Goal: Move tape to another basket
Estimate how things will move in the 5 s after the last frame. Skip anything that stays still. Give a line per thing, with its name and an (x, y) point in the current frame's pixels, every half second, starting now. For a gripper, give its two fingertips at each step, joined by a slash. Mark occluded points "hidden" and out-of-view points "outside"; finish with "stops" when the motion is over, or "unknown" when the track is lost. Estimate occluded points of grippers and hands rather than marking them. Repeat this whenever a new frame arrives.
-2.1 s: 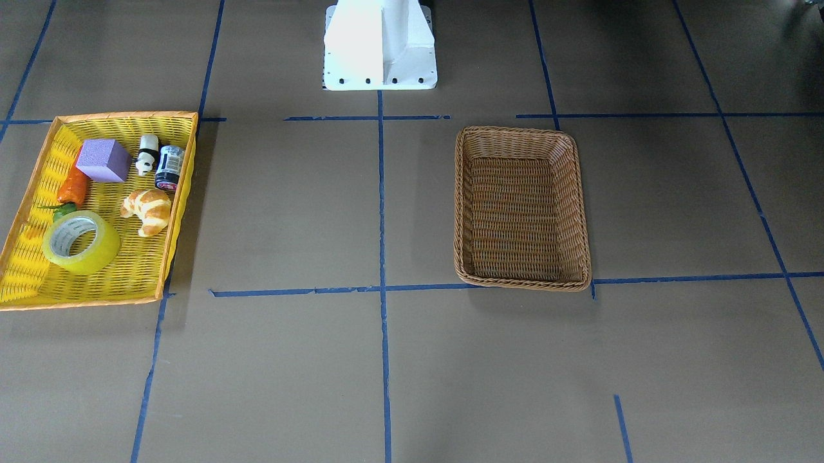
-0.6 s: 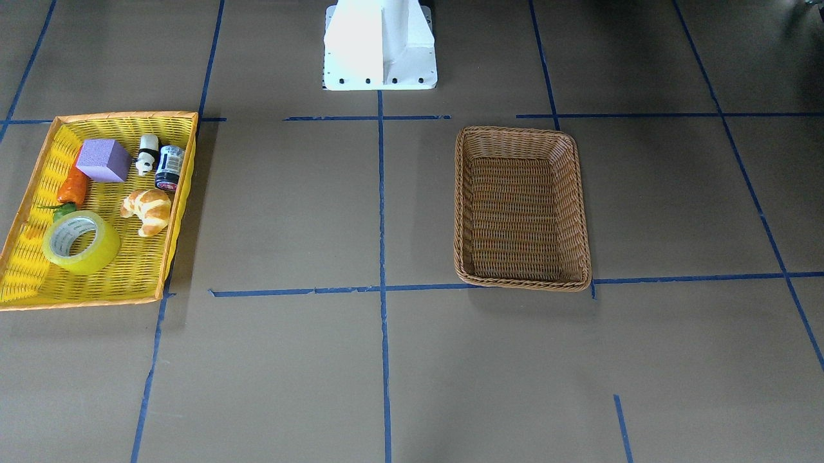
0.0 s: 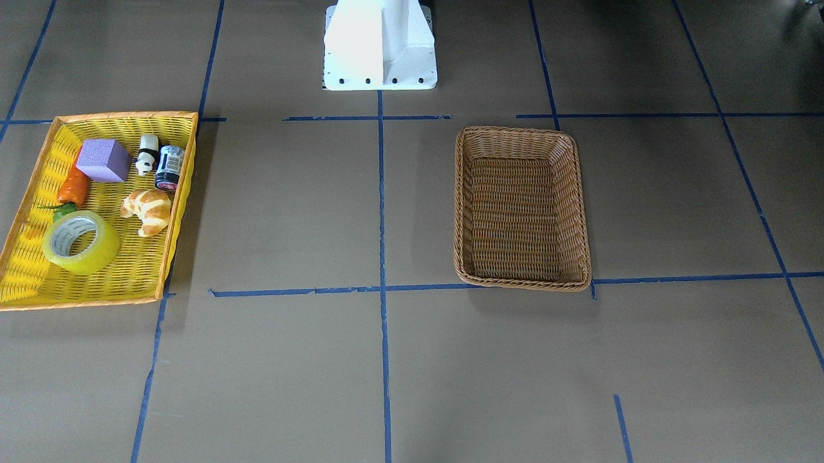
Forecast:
yellow tape roll: (81, 242) (81, 242) (81, 242) (81, 242) (81, 242) (81, 242) (80, 241) (78, 240) (90, 218) (120, 171) (151, 123)
robot's left gripper: outside outside outside outside outside outside outside outside outside (814, 165)/(781, 160) (644, 145)/(609, 132)
robot's right gripper: outside outside outside (24, 229)/outside (53, 238)/(7, 258) (69, 240)/(27, 259) (64, 247)/(34, 260) (55, 252)/(45, 256) (67, 234)/(57, 238) (108, 181)/(99, 185) (135, 131)/(128, 136)

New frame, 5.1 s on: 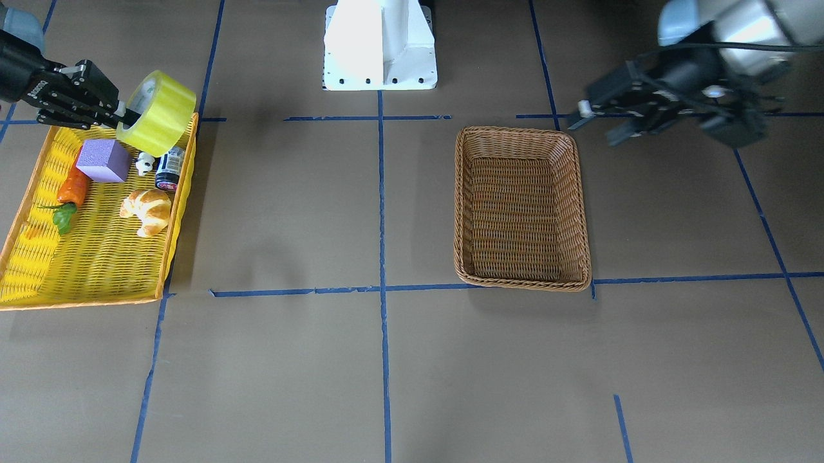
yellow tape roll: (157, 113) (177, 78) (203, 47) (246, 24) (287, 1) hidden hidden hidden hidden hidden hidden
robot's left gripper: (607, 143)/(570, 129) (439, 114)/(409, 84) (384, 58)/(368, 14) (370, 32)/outside outside outside outside outside outside outside outside
robot's right gripper: (140, 125)/(133, 130) (161, 96)/(155, 102) (186, 61)/(181, 68) (255, 20)/(254, 28) outside outside outside outside outside outside outside/(275, 15)

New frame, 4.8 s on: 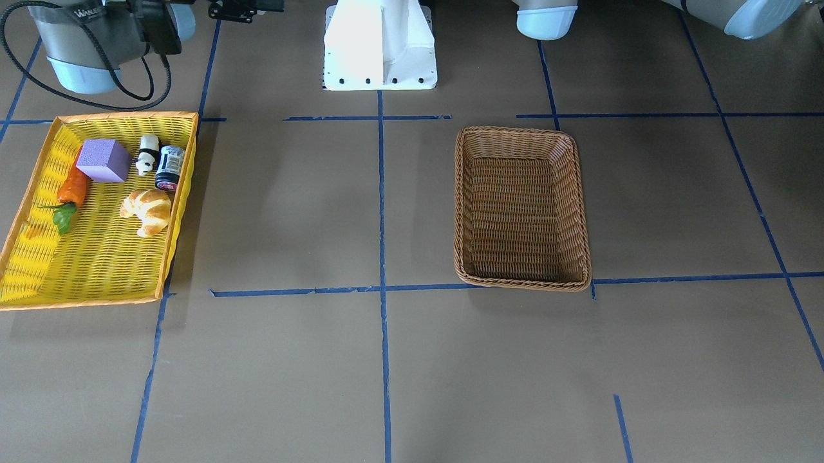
yellow tape roll: hidden hidden (444, 139) (493, 176) (518, 198) (527, 208) stops
robot's left gripper: outside (386, 31)/(386, 31) (425, 151)/(424, 151) (472, 196)/(472, 196) (502, 207)/(501, 207) (509, 215)/(509, 215) (522, 214)/(500, 219) (598, 210)/(547, 215) (801, 200)/(735, 192) outside outside
robot's right gripper: outside/(285, 5) (259, 19)/(257, 59) (239, 88)/(227, 117) (216, 130)/(198, 151) (211, 150)/(190, 165) (221, 155)/(199, 169) (220, 156)/(198, 170) (141, 188)/(113, 199) outside outside outside

